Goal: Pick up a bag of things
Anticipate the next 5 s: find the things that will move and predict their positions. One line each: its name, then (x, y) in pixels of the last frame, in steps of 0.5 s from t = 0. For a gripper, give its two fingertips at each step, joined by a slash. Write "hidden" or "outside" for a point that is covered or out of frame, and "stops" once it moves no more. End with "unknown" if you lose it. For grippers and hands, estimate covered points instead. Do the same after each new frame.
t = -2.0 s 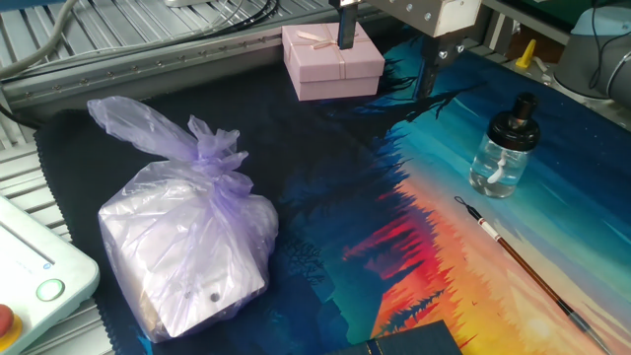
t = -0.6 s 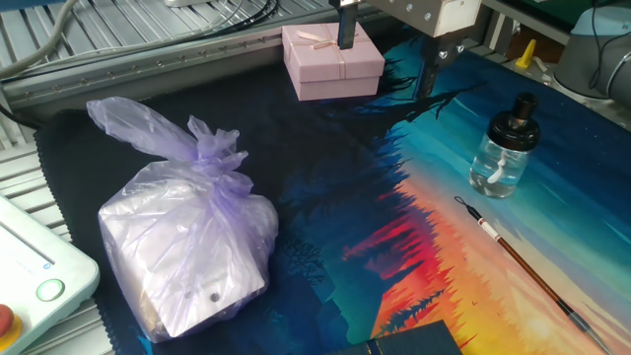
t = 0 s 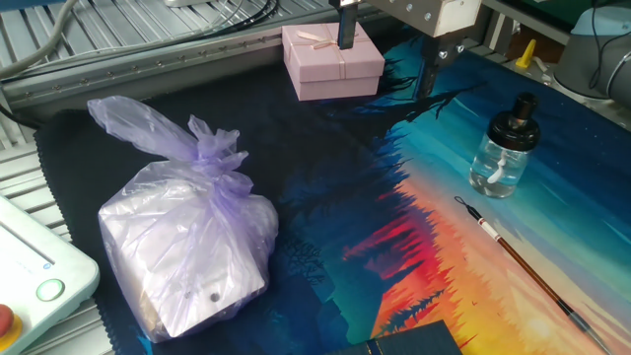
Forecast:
parallel gripper with black fingers: (345, 47)/(422, 97) (345, 47)/(422, 97) (344, 49)/(405, 100) (346, 52)/(395, 99) (352, 61)/(384, 93) (358, 70)/(375, 87) (362, 78)/(369, 82) (362, 80)/(369, 84) (360, 85)/(367, 89) (359, 98)/(365, 102) (362, 122)/(369, 126)

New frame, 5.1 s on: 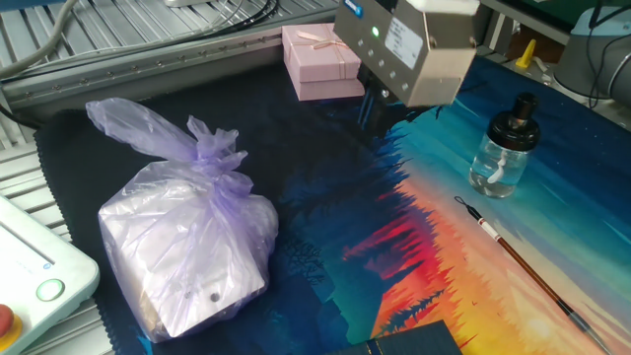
parallel gripper with black fingers: (363, 126)/(370, 131) (362, 139)/(369, 144) (354, 136)/(361, 141) (356, 139)/(363, 144) (362, 146)/(369, 150) (365, 148)/(372, 152) (370, 150)/(377, 154) (384, 149)/(391, 153) (407, 154)/(415, 158) (409, 166)/(417, 170) (397, 171)/(405, 175)

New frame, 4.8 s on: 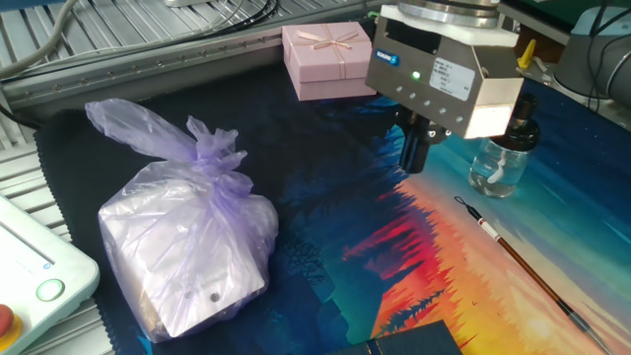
parallel gripper with black fingers: (404, 169)/(412, 173) (385, 175)/(394, 178) (334, 242)/(343, 247) (327, 260)/(336, 265) (319, 248)/(333, 255) (301, 226)/(341, 246) (291, 202)/(325, 222) (281, 184)/(313, 204) (260, 163)/(302, 191) (238, 152)/(279, 178) (216, 154)/(256, 180)

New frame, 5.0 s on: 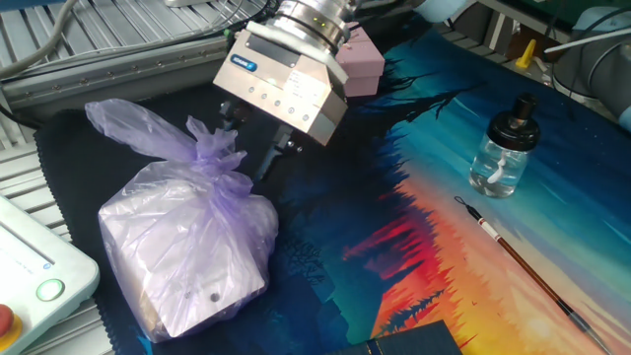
knotted purple plastic bag with items: (185, 229) (184, 230) (181, 234) (181, 234) (181, 235) (180, 236) (177, 235) (175, 235) (175, 237) (175, 241) (175, 242)
parallel gripper with black fingers: (216, 154)/(256, 180) (208, 161)/(249, 187) (204, 171)/(249, 196) (209, 177)/(256, 201) (208, 185)/(258, 208) (208, 186)/(257, 211) (196, 175)/(242, 201) (189, 168)/(233, 196) (192, 171)/(234, 199) (192, 176)/(224, 198) (186, 177)/(226, 202)

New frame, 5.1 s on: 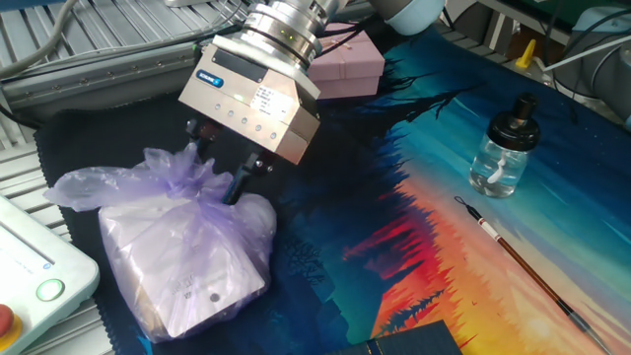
parallel gripper with black fingers: (184, 177)/(227, 203) (179, 173)/(220, 201) (168, 166)/(208, 197) (168, 174)/(206, 204) (170, 178)/(208, 208) (175, 188)/(217, 216) (176, 197)/(216, 223) (176, 201)/(213, 227) (178, 205)/(206, 226) (180, 207)/(205, 226) (185, 211)/(197, 221)

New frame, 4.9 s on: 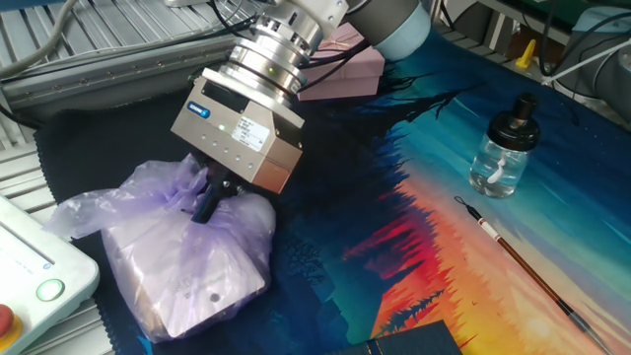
knotted purple plastic bag with items: (174, 248) (171, 248) (170, 243) (170, 235) (173, 226) (181, 212) (199, 199) (217, 177) (229, 159) (246, 150) (260, 137)
parallel gripper with black fingers: (185, 211)/(198, 221) (184, 212)/(195, 219) (185, 205)/(195, 212) (189, 194)/(199, 201) (195, 182)/(205, 189) (206, 163)/(217, 172) (214, 154)/(226, 163) (230, 141)/(241, 148) (246, 125)/(256, 132) (265, 111)/(276, 118) (283, 103)/(294, 109)

